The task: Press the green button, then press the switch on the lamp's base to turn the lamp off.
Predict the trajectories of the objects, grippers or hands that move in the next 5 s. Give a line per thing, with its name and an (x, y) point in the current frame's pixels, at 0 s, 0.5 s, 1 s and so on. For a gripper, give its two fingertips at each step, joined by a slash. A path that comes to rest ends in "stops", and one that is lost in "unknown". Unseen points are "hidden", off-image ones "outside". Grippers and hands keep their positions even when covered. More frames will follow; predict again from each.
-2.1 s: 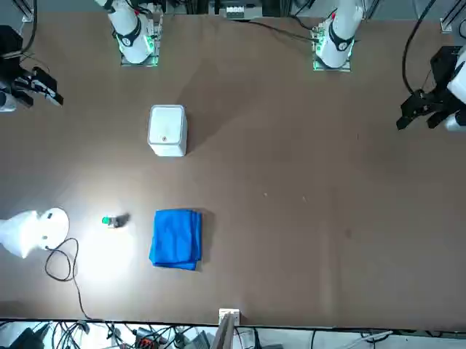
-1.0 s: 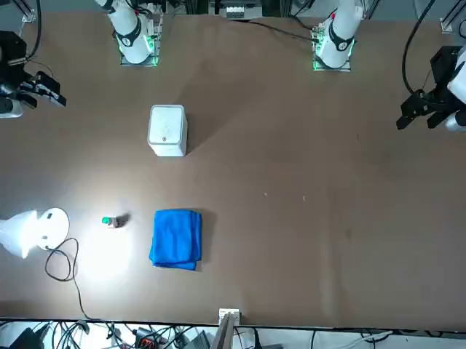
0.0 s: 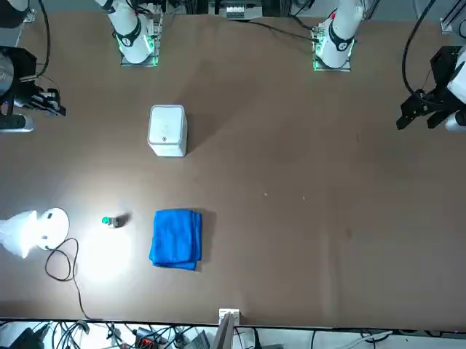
left gripper: (64, 116)/(66, 111) (81, 156)/(82, 151) (94, 191)/(95, 187) (102, 213)/(103, 209) (106, 221)/(108, 217) (108, 222)/(110, 219) stops

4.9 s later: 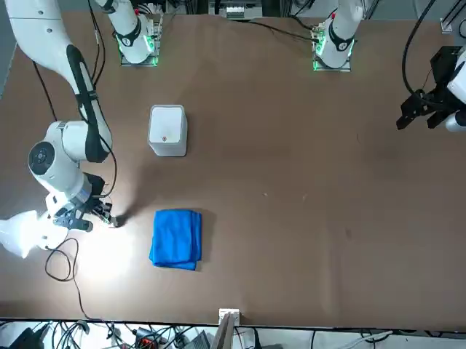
left gripper: (110, 223)/(112, 220) (109, 224)/(111, 220) (98, 204)/(99, 200) (86, 184)/(87, 180) (72, 173)/(74, 169) (58, 180)/(61, 177) (56, 202)/(59, 199) (52, 211)/(56, 208) (52, 217)/(56, 214) stops

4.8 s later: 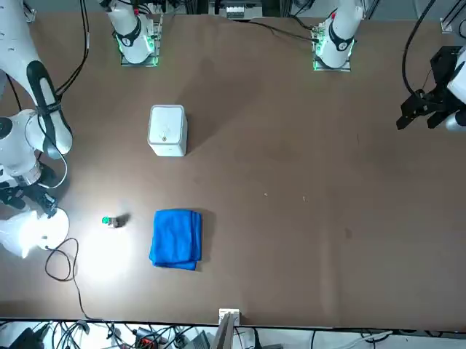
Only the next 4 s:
left gripper: (51, 217)/(55, 214) (51, 217)/(55, 214) (51, 217)/(55, 214) (51, 217)/(55, 214) (51, 217)/(55, 214) (54, 215)/(58, 213) (59, 208)/(62, 205) (58, 187)/(61, 184) (57, 167)/(59, 162)

